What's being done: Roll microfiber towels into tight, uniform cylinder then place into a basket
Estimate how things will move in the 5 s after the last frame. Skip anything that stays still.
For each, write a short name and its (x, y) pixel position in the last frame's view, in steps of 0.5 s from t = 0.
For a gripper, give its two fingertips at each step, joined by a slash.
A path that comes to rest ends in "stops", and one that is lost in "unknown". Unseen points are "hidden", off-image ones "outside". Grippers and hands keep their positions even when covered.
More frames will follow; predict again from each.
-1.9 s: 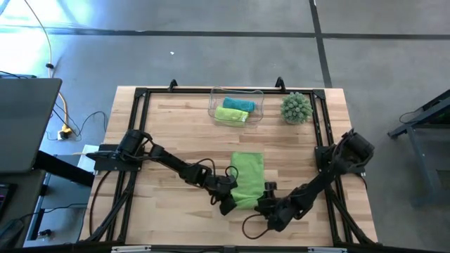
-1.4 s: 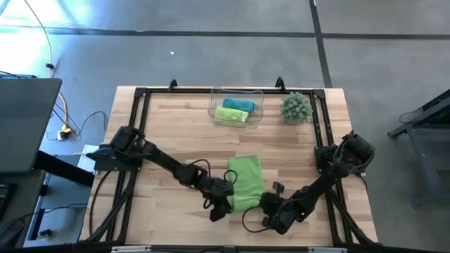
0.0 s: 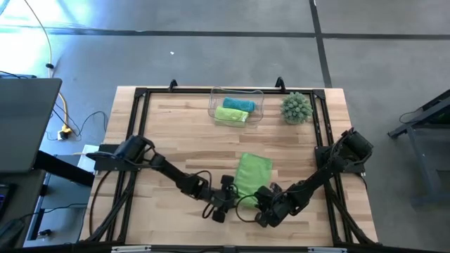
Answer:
robot's left gripper: (239, 198)/(237, 206) (235, 208)/(236, 214) (237, 206)/(239, 210) (236, 206)/(239, 210) (236, 207)/(239, 211) (236, 207)/(240, 211) (240, 210)/(237, 218) (239, 202)/(236, 210) (242, 192)/(241, 201) (242, 196)/(239, 203) (241, 190)/(239, 198)
robot's right gripper: (258, 205)/(258, 204) (264, 210)/(264, 204) (261, 215)/(260, 208) (259, 212)/(258, 203) (262, 207)/(262, 197) (262, 204)/(263, 202) (267, 205)/(267, 205) (266, 206)/(266, 205) stops

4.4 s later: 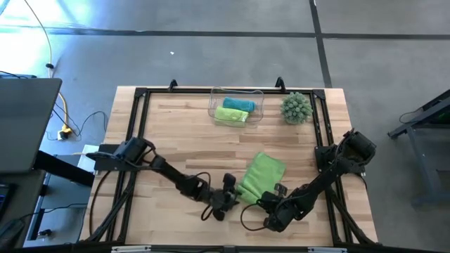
green microfiber towel: (260, 179) (254, 182) (247, 186) (243, 189) (240, 188) (239, 182) (238, 176) (240, 176) (241, 178) (233, 182) (228, 185)
robot's left gripper: (241, 196)/(239, 204) (242, 190)/(239, 198) (232, 211)/(232, 214) (237, 217)/(237, 218) (234, 223)/(229, 229) (224, 207)/(220, 214) (200, 198)/(199, 206) (220, 187)/(217, 195) (227, 193)/(223, 201) (219, 209)/(219, 210) (219, 207)/(219, 208)
robot's right gripper: (265, 208)/(265, 208) (264, 207)/(264, 207) (263, 208)/(263, 208) (261, 210)/(261, 210) (262, 210)/(262, 210) (260, 211)/(260, 211) (247, 200)/(247, 200) (249, 202)/(249, 202) (250, 203)/(250, 203) (249, 205)/(249, 205) (252, 204)/(252, 202)

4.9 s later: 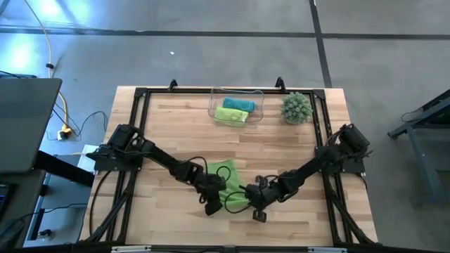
robot's left gripper: (219, 208)/(219, 209) (219, 206)/(219, 207) (219, 205)/(219, 206) (219, 205)/(220, 206) (220, 205)/(220, 206) (211, 203)/(212, 207) (217, 205)/(216, 212) (223, 201)/(222, 209) (218, 205)/(218, 210) stops
robot's right gripper: (250, 204)/(250, 203) (254, 203)/(252, 196) (251, 209)/(248, 203) (245, 198)/(243, 192) (242, 198)/(240, 191) (243, 196)/(243, 193) (244, 202)/(244, 201) (243, 201)/(243, 201) (244, 201)/(243, 196) (247, 196)/(244, 190) (244, 204)/(241, 198)

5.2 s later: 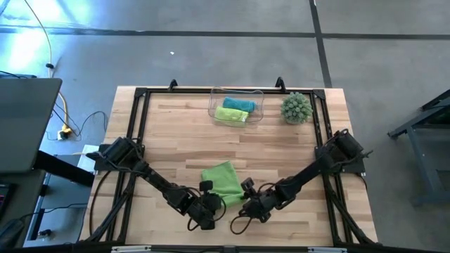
green microfiber towel: (224, 185) (222, 185) (220, 185) (217, 185) (220, 185) (221, 180) (221, 179) (221, 179) (225, 179) (230, 185) (236, 193)
robot's left gripper: (218, 205)/(218, 208) (218, 205)/(219, 208) (219, 205)/(219, 208) (218, 209)/(218, 214) (218, 204)/(219, 210) (219, 192)/(220, 197) (214, 190)/(216, 195) (212, 195)/(213, 198) (213, 198)/(214, 198) (215, 206)/(215, 207) (221, 203)/(221, 203)
robot's right gripper: (244, 204)/(241, 198) (240, 201)/(238, 195) (238, 196)/(235, 190) (238, 196)/(237, 194) (238, 194)/(238, 194) (237, 189)/(237, 189) (237, 189)/(237, 189) (236, 189)/(236, 187) (252, 190)/(250, 183) (248, 195)/(246, 187) (243, 206)/(242, 198)

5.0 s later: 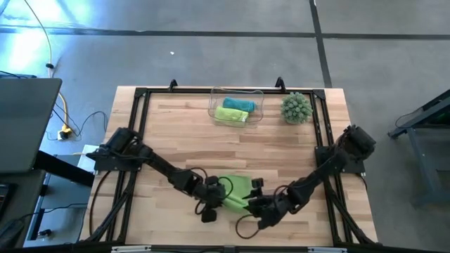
green microfiber towel: (236, 193) (237, 186) (236, 185) (236, 184) (234, 184) (234, 189) (233, 190) (235, 194) (236, 198) stops
robot's right gripper: (243, 206)/(242, 198) (248, 207)/(247, 199) (248, 206)/(247, 198) (247, 199)/(247, 192) (248, 198)/(248, 197) (247, 205)/(247, 204) (245, 205)/(245, 204) (246, 205)/(246, 203) (255, 210)/(252, 202) (249, 215)/(246, 209) (243, 205)/(241, 198)

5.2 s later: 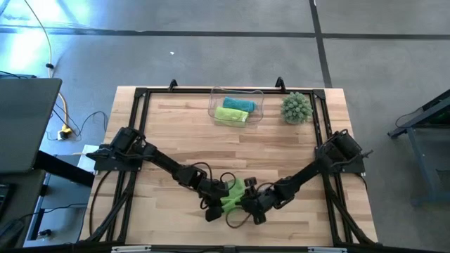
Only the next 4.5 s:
robot's left gripper: (221, 211)/(221, 213) (206, 201)/(205, 206) (218, 201)/(218, 207) (221, 196)/(220, 204) (218, 200)/(218, 205) (219, 200)/(218, 203) (219, 201)/(219, 204) (211, 202)/(211, 205) (206, 205)/(205, 210) (188, 175)/(188, 177)
robot's right gripper: (243, 205)/(241, 197) (244, 202)/(244, 201) (244, 203)/(244, 203) (242, 200)/(242, 199) (254, 204)/(252, 197) (247, 206)/(245, 200) (242, 202)/(239, 194) (240, 198)/(239, 193) stops

